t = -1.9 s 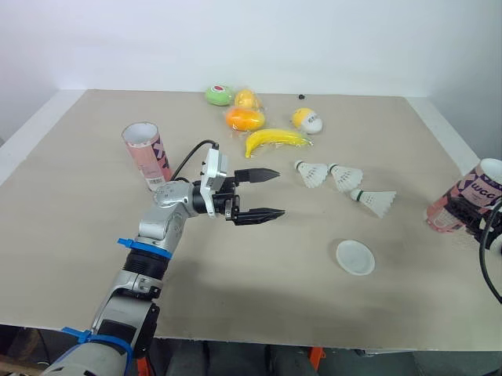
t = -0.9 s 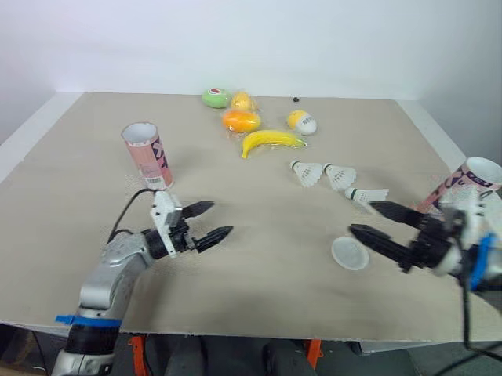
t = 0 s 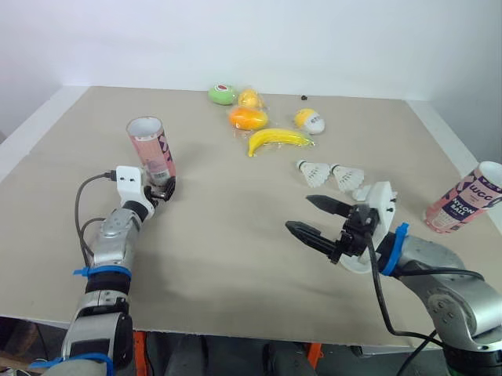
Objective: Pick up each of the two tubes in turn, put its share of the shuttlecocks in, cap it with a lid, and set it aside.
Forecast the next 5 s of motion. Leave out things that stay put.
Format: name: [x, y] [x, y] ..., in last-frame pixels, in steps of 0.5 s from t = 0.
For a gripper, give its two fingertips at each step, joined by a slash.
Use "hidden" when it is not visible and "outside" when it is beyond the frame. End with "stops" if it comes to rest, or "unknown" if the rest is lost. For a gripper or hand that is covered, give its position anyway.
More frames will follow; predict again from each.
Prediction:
pink shuttlecock tube: [152, 152] [156, 149] [160, 147] [166, 156] [173, 182] [179, 207] [183, 218] [184, 218] [189, 216] [196, 215] [202, 215]
white shuttlecock: [314, 172] [314, 172] [314, 172] [314, 172] [313, 172] [312, 172] [291, 161] [255, 143] [222, 197] [210, 194] hidden
left gripper: [147, 177]/[174, 177] [157, 168]/[184, 168] [159, 166]/[186, 166] [163, 172]/[185, 176] [169, 192]/[180, 206] [175, 212]/[176, 236] [178, 220]/[175, 249] [180, 221]/[177, 249] [187, 221]/[185, 248] [193, 219]/[191, 247] [198, 220]/[196, 248]
right gripper: [306, 197]/[285, 224] [307, 192]/[285, 220] [314, 193]/[292, 220] [316, 190]/[295, 213] [310, 183]/[292, 197] [304, 175]/[289, 182] [290, 166]/[280, 170] [269, 157]/[266, 161] [240, 198]/[239, 208] [256, 180]/[252, 207] [361, 178]/[340, 208]

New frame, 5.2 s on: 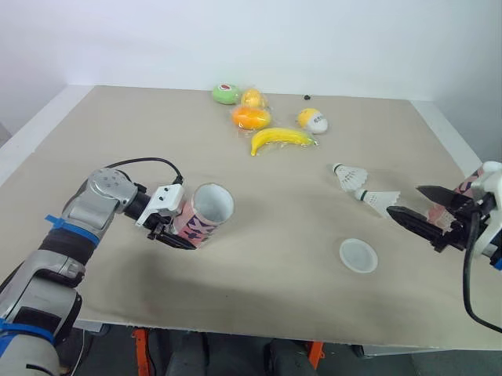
white shuttlecock: [381, 201] [381, 201] [381, 201] [381, 202] [325, 183] [257, 187] [218, 201] [210, 208] stops
white shuttlecock: [352, 177] [352, 177] [352, 177] [352, 177] [352, 177] hidden hidden [352, 177] [352, 177] [350, 176] [335, 177]
right gripper: [417, 187]/[386, 208] [409, 203]/[380, 215] [401, 204]/[373, 213] [384, 210]/[375, 213] [331, 197]/[327, 199] [272, 195]/[268, 202] [269, 178]/[262, 204] [332, 175]/[314, 200] [356, 180]/[333, 195] [346, 180]/[333, 188] [331, 181]/[327, 184]

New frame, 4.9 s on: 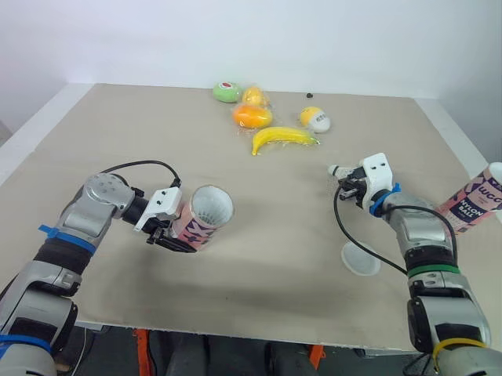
pink shuttlecock tube: [202, 219] [203, 218] [205, 218] [205, 218] [205, 217] [203, 217] [206, 217] [225, 213] [254, 217] [268, 230] [267, 230]
white shuttlecock: [347, 175] [289, 181] [237, 190] [214, 206] [214, 206] [211, 206] [213, 206] [227, 198] [253, 199] [271, 215] [269, 215]
left gripper: [198, 224]/[197, 251] [200, 224]/[199, 251] [201, 224]/[200, 251] [201, 223]/[199, 250] [201, 222]/[200, 250] [201, 222]/[200, 249] [204, 221]/[203, 249] [231, 220]/[232, 247] [266, 226]/[269, 254] [277, 237]/[277, 266] [275, 238]/[275, 267]
right gripper: [342, 179]/[338, 182] [288, 188]/[284, 193] [241, 191]/[240, 207] [225, 178]/[236, 219] [219, 202]/[222, 207] [204, 216]/[207, 220] [220, 196]/[223, 201] [283, 185]/[287, 199] [343, 220]/[348, 244] [360, 227]/[362, 249] [353, 241]/[354, 247]

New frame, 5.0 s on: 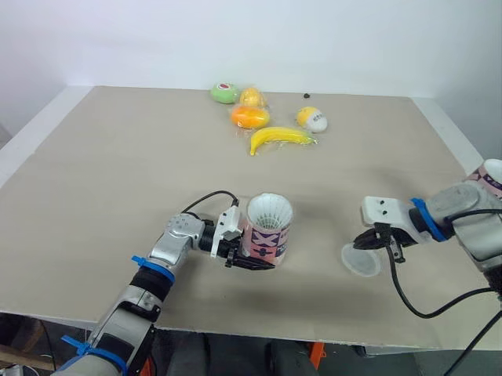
round white plastic lid: [361, 259] [311, 191] [284, 205] [269, 209] [273, 208] [274, 213] [273, 215] [271, 216] [270, 217] [269, 218] [265, 215]
left gripper: [275, 238]/[275, 267] [271, 239]/[270, 268] [272, 239]/[271, 268] [273, 239]/[272, 268] [273, 239]/[272, 268] [273, 239]/[272, 268] [272, 239]/[272, 268] [271, 239]/[270, 268] [270, 240]/[268, 270] stops
right gripper: [353, 241]/[354, 247] [302, 162]/[302, 170] [271, 181]/[272, 188] [255, 188]/[257, 193] [259, 187]/[261, 192] [259, 192]/[262, 198] [253, 189]/[263, 206] [242, 181]/[263, 215] [235, 177]/[255, 215] [260, 206]/[265, 217] [259, 213]/[262, 218]

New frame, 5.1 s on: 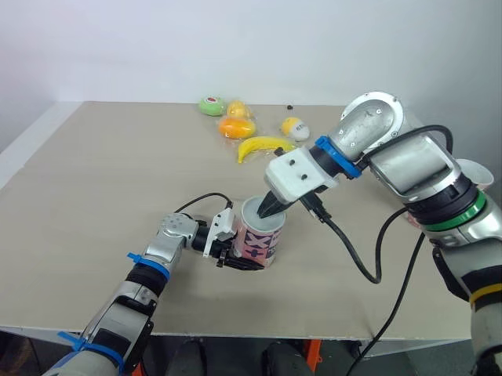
pink shuttlecock tube: [260, 233] [261, 232] [256, 236] [257, 235] [260, 236] [259, 236] [258, 236] [275, 223] [348, 173] [376, 176] [378, 180]
round white plastic lid: [264, 214] [265, 213] [256, 215] [260, 215] [262, 216] [260, 215] [259, 217] [280, 205] [359, 149] [393, 149] [398, 151]
left gripper: [265, 238]/[264, 268] [267, 239]/[267, 269] [254, 238]/[250, 276] [220, 232]/[217, 267] [217, 218]/[213, 258] [212, 217]/[207, 257] [210, 213]/[205, 254] [220, 199]/[217, 239] [251, 169]/[250, 208] [256, 165]/[257, 200] [255, 168]/[256, 202]
right gripper: [257, 213]/[260, 218] [280, 165]/[288, 190] [307, 185]/[308, 234] [303, 234]/[301, 276] [274, 219]/[271, 258] [263, 220]/[259, 261] [255, 223]/[248, 262] [269, 214]/[260, 242] [340, 165]/[326, 183] [368, 164]/[351, 181] [373, 179]/[353, 197]

